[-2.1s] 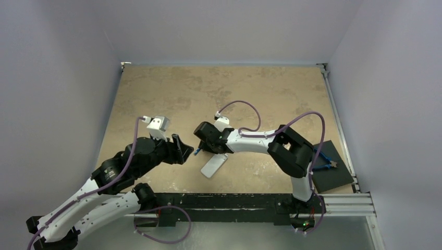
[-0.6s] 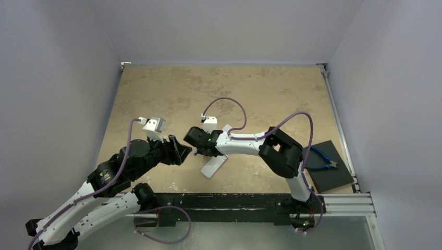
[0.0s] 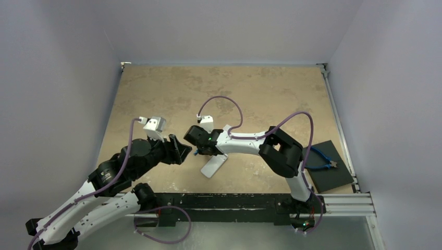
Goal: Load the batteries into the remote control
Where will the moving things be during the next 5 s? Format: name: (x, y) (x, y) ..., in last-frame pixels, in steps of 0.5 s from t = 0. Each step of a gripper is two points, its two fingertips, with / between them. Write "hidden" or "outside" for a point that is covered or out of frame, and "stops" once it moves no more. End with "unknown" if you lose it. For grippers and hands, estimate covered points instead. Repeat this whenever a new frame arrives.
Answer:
robot's right gripper: (204, 149)/(207, 148) (203, 149)/(207, 148) (206, 149)/(206, 149) (208, 146)/(208, 146) (218, 154)/(218, 154) (221, 156)/(221, 156) (223, 155)/(223, 155) stops

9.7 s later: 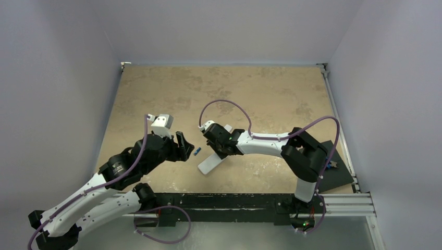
robot's left gripper: (180, 144)/(193, 146) (180, 145)/(193, 146) (180, 145)/(193, 146) (184, 146)/(197, 148) (197, 150)/(203, 151) (204, 152)/(204, 152) (202, 156)/(202, 156) (204, 156)/(204, 156) (207, 157)/(207, 157) (210, 159)/(210, 159) (212, 165)/(212, 165)
robot's right gripper: (220, 154)/(222, 151) (219, 154)/(223, 151) (219, 154)/(224, 150) (219, 149)/(225, 145) (228, 155)/(233, 153) (231, 158)/(236, 156) (229, 158)/(234, 156) stops

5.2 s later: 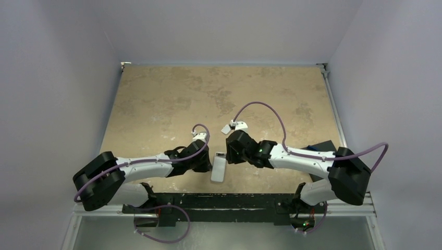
robot's left gripper: (212, 167)/(212, 167) (208, 169)/(208, 169) (205, 160)/(205, 160) (211, 155)/(211, 155) (212, 155)/(212, 155) stops

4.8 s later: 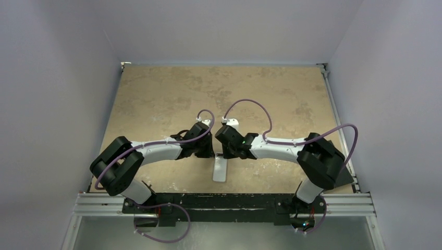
white remote control: (220, 167) (220, 167) (220, 167) (219, 167) (219, 167) (219, 167) (217, 166) (217, 164) hidden (222, 158) (222, 158)
small dark battery: (221, 155) hidden hidden hidden (223, 155) hidden hidden hidden hidden (224, 169) (224, 169)
robot's left gripper: (215, 155)/(215, 155) (215, 155)/(215, 155) (212, 157)/(212, 157) (210, 155)/(210, 155) (205, 154)/(207, 154) (192, 154)/(204, 154) (185, 151)/(199, 151) (183, 150)/(197, 150) (179, 149)/(194, 148) (183, 151)/(197, 151) (183, 150)/(197, 151)
robot's right gripper: (225, 154)/(226, 154) (224, 154)/(226, 154) (223, 155)/(227, 154) (222, 150)/(227, 149) (229, 165)/(231, 165) (226, 178)/(227, 178) (218, 178)/(218, 178) (208, 172)/(209, 172) (210, 167)/(210, 167) (214, 155)/(214, 155) (206, 151)/(210, 150)

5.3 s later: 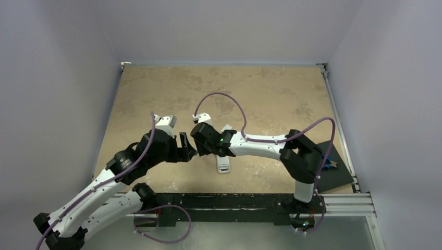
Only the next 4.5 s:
small blue battery: hidden hidden hidden hidden hidden hidden hidden (196, 149) (201, 155) (209, 156)
robot's left gripper: (180, 151)/(195, 151) (178, 153)/(192, 153) (179, 154)/(191, 156) (180, 157)/(191, 161) (180, 158)/(191, 162) (180, 158)/(190, 162) (180, 158)/(190, 162) (181, 159)/(191, 162) (182, 161)/(193, 163) (182, 162)/(193, 163)
robot's right gripper: (200, 148)/(208, 145) (196, 148)/(206, 137) (196, 156)/(199, 141) (198, 156)/(199, 141) (199, 157)/(199, 143) (197, 155)/(197, 142) (197, 153)/(197, 145) (197, 150)/(197, 150) (202, 155)/(202, 155) (210, 158)/(210, 158)

